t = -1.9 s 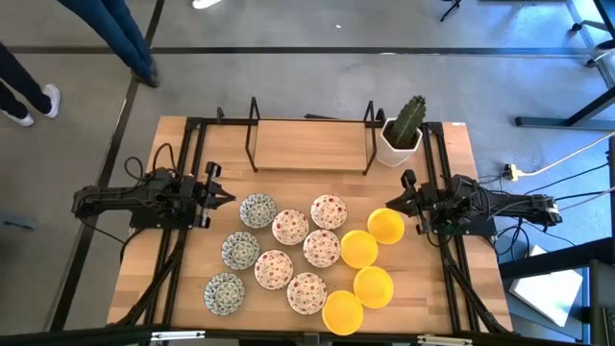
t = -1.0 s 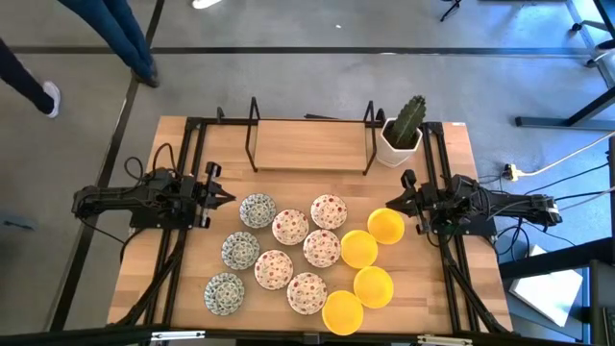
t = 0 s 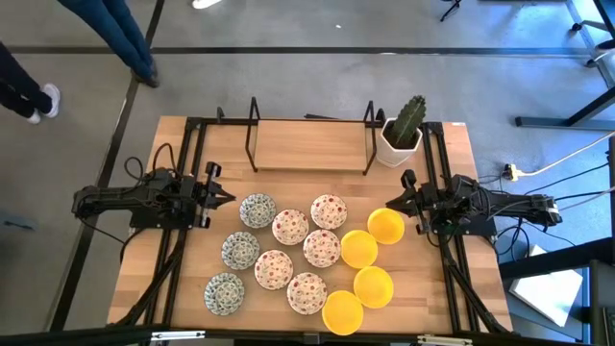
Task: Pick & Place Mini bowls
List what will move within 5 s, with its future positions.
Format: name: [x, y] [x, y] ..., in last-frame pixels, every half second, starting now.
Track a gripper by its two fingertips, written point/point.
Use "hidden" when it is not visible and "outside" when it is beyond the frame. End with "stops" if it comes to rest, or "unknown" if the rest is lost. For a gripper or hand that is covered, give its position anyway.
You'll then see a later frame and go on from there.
robot's left gripper: [236, 198]/[235, 198] [234, 197]/[234, 197] [231, 189]/[231, 189] [248, 164]/[248, 164] [253, 180]/[253, 181] [249, 181]/[252, 190] [249, 182]/[251, 191] [250, 186]/[252, 195] stops

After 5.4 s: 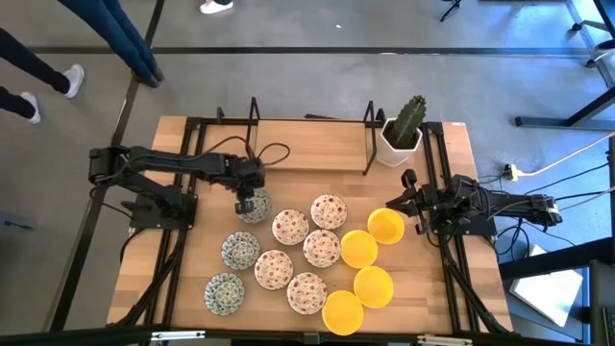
blue-green patterned mini bowl: [253, 206] [258, 204] [254, 195] [254, 189] [260, 182] [273, 157] [279, 144] [285, 130] [282, 134] stops
robot's left gripper: [254, 190]/[254, 191] [262, 183]/[262, 183] [253, 173]/[253, 173] [251, 171]/[251, 171] [252, 167]/[252, 167] [274, 127]/[274, 127] [294, 109]/[294, 109] [289, 112]/[289, 112] [281, 119]/[281, 120] [283, 124]/[283, 125] [283, 128]/[283, 128]

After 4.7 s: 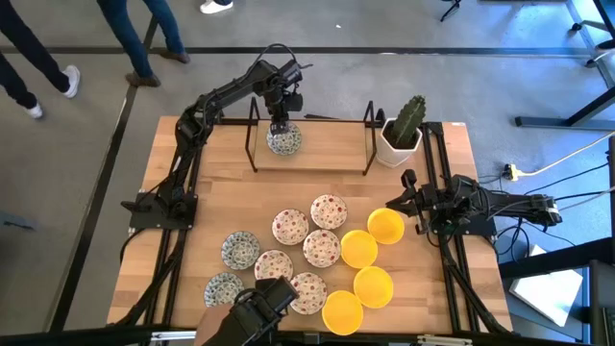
robot's left gripper: [285, 125]/[285, 125] [283, 126]/[283, 127] [283, 123]/[284, 129] [287, 107]/[288, 118] [286, 104]/[286, 114] [257, 134]/[257, 134] [268, 176]/[268, 176] [267, 185]/[267, 185] [265, 193]/[265, 193] stops

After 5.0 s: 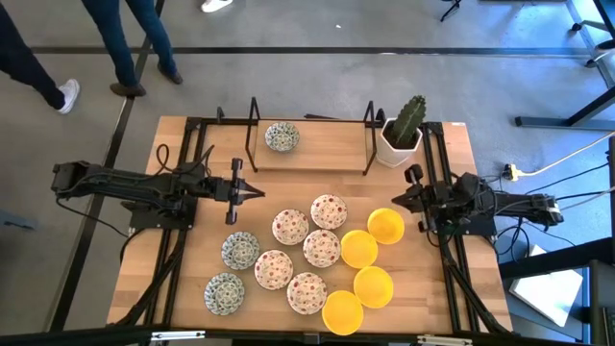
red floral mini bowl: [329, 211] [329, 211] [329, 211] [329, 211] [329, 211] [329, 211] [329, 211] [331, 211] [329, 210] [326, 204] [337, 199]
robot's right gripper: [392, 201]/[392, 201] [357, 189]/[357, 189] [322, 190]/[320, 182] [328, 203]/[324, 189] [334, 199]/[334, 186] [332, 200]/[332, 188] [330, 201]/[330, 189] [330, 197]/[330, 192] [327, 194]/[327, 193] [325, 184]/[325, 184] [336, 178]/[336, 177]

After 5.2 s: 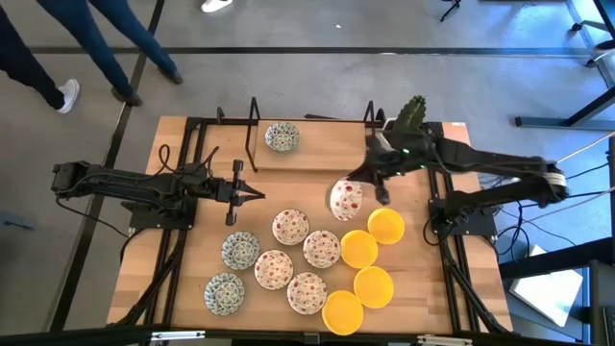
red floral mini bowl: [344, 199] [343, 195] [342, 191] [331, 176] [313, 153] [318, 149] stops
robot's right gripper: [348, 176]/[348, 176] [365, 185]/[365, 185] [360, 176]/[360, 176] [330, 145]/[330, 145] [318, 133]/[318, 133] [323, 133]/[323, 133] [320, 134]/[321, 133] [320, 133]/[321, 131] [321, 132]/[323, 128] [318, 120]/[321, 113] [319, 131]/[319, 126]

